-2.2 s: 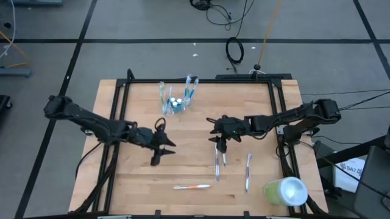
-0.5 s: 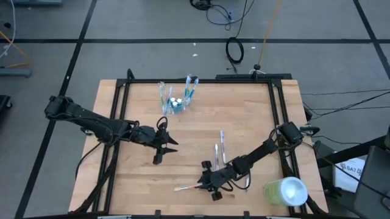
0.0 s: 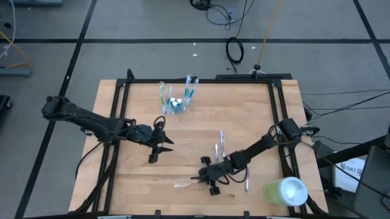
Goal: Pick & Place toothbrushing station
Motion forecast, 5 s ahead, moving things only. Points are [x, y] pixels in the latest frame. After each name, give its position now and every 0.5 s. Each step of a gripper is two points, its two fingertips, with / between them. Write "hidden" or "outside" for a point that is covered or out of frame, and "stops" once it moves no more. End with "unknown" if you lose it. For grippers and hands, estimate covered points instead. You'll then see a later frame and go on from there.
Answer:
orange and white toothbrush: [191, 182] [182, 152] [199, 133] [197, 132] [197, 130] [196, 128] [195, 127] [191, 126] [163, 104] [161, 99] [166, 99]
robot's left gripper: [174, 144]/[173, 150] [169, 130]/[169, 137] [174, 130]/[173, 137] [187, 128]/[187, 136] [191, 128]/[190, 135] [197, 125]/[197, 132] [197, 127]/[197, 128] [195, 125]/[195, 126] [166, 99]/[167, 99] [161, 92]/[162, 93] [166, 96]/[166, 96]
robot's right gripper: [198, 180]/[197, 179] [191, 151]/[191, 150] [201, 135]/[201, 134] [200, 134]/[199, 132] [199, 131]/[199, 130] [199, 129]/[199, 128] [199, 129]/[199, 128] [198, 131]/[198, 126] [198, 123]/[199, 117] stops

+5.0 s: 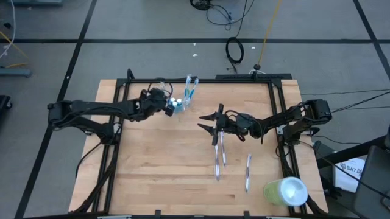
gray and white toothbrush: [217, 162] [217, 162] [217, 162] [217, 162] [217, 162] [217, 162] [217, 162] [217, 162] [218, 162] [217, 160] [206, 152]
robot's left gripper: [166, 96]/[166, 96] [166, 98]/[168, 99] [163, 97]/[169, 101] [162, 97]/[168, 101] [160, 103]/[165, 108] [159, 108]/[164, 115] [159, 108]/[164, 115] [159, 108]/[164, 115] [159, 108]/[164, 115] [159, 108]/[163, 115] [154, 109]/[158, 116]
robot's right gripper: [198, 123]/[199, 117] [198, 123]/[199, 117] [198, 123]/[199, 117] [198, 123]/[199, 117] [198, 123]/[199, 118] [191, 140]/[191, 131] [210, 149]/[213, 143] [215, 153]/[219, 149] [214, 154]/[218, 150] [212, 153]/[214, 151] [199, 151]/[200, 151]

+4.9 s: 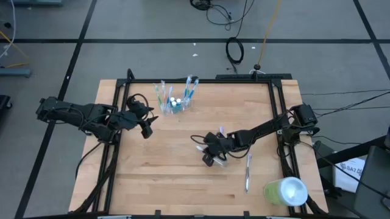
gray and white toothbrush: [211, 156] [186, 133] [189, 97] [187, 103] [186, 104] [186, 105] [185, 106] [185, 106] [186, 106] [185, 104] [182, 94]
robot's left gripper: [155, 108]/[159, 116] [154, 108]/[158, 115] [153, 105]/[157, 112] [162, 103]/[168, 110] [173, 100]/[175, 109] [178, 104]/[179, 112] [188, 105]/[188, 113] [187, 104]/[188, 110] [188, 106]/[188, 107] [187, 103]/[187, 104] [181, 91]/[181, 91]
robot's right gripper: [204, 151]/[204, 151] [182, 129]/[182, 129] [187, 93]/[187, 92] [185, 99]/[185, 98] [184, 103]/[184, 103] [184, 104]/[184, 104] [184, 104]/[184, 104] [184, 104]/[184, 104] [184, 103]/[184, 103] [184, 105]/[184, 102] [191, 99]/[193, 95]

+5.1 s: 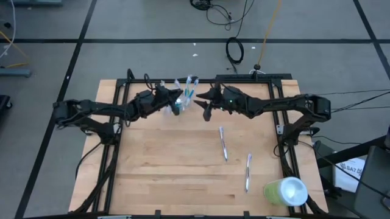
gray and white toothbrush: [181, 92] [181, 94] [181, 96] [178, 98] [175, 98] [171, 97] stops
robot's left gripper: [182, 90]/[182, 90] [184, 91]/[184, 91] [190, 94]/[191, 95] [189, 96]/[190, 97] [187, 97]/[191, 102] [178, 98]/[183, 104] [162, 105]/[166, 111] stops
robot's right gripper: [194, 100]/[196, 96] [196, 109]/[197, 105] [196, 107]/[198, 103] [196, 109]/[198, 105] [196, 109]/[198, 105] [197, 110]/[199, 106] [196, 137]/[195, 133] [211, 136]/[213, 132] [223, 139]/[226, 136] [223, 137]/[227, 135] [218, 135]/[221, 132]

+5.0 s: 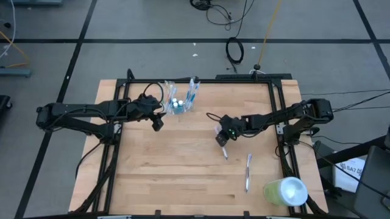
gray and white toothbrush: [221, 143] [221, 143] [221, 143] [221, 139] [214, 135] [207, 126] [204, 123] stops
robot's left gripper: [162, 107]/[166, 113] [162, 107]/[166, 113] [162, 107]/[166, 113] [162, 107]/[166, 113] [164, 105]/[168, 112] [179, 110]/[182, 118] [199, 116]/[200, 124] [202, 117]/[203, 124] stops
robot's right gripper: [218, 135]/[221, 132] [216, 134]/[219, 131] [216, 138]/[219, 135] [216, 136]/[217, 136] [204, 130]/[204, 130] [201, 120]/[201, 120] stops

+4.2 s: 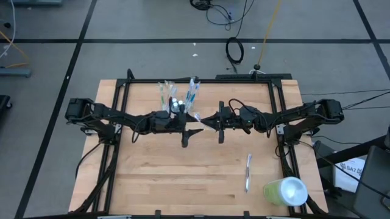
gray and white toothbrush: [205, 123] [205, 123] [204, 123] [204, 123] [204, 124] [203, 124] [201, 124] [191, 118] [173, 108] [159, 100] [161, 101]
robot's left gripper: [202, 121]/[203, 129] [203, 117]/[204, 126] [205, 121]/[206, 129] [208, 120]/[209, 128] [208, 122]/[209, 127] [208, 124]/[208, 125] [207, 126]/[208, 126] [198, 118]/[199, 119] [169, 95]/[170, 97] [162, 93]/[163, 94] [161, 97]/[162, 98]

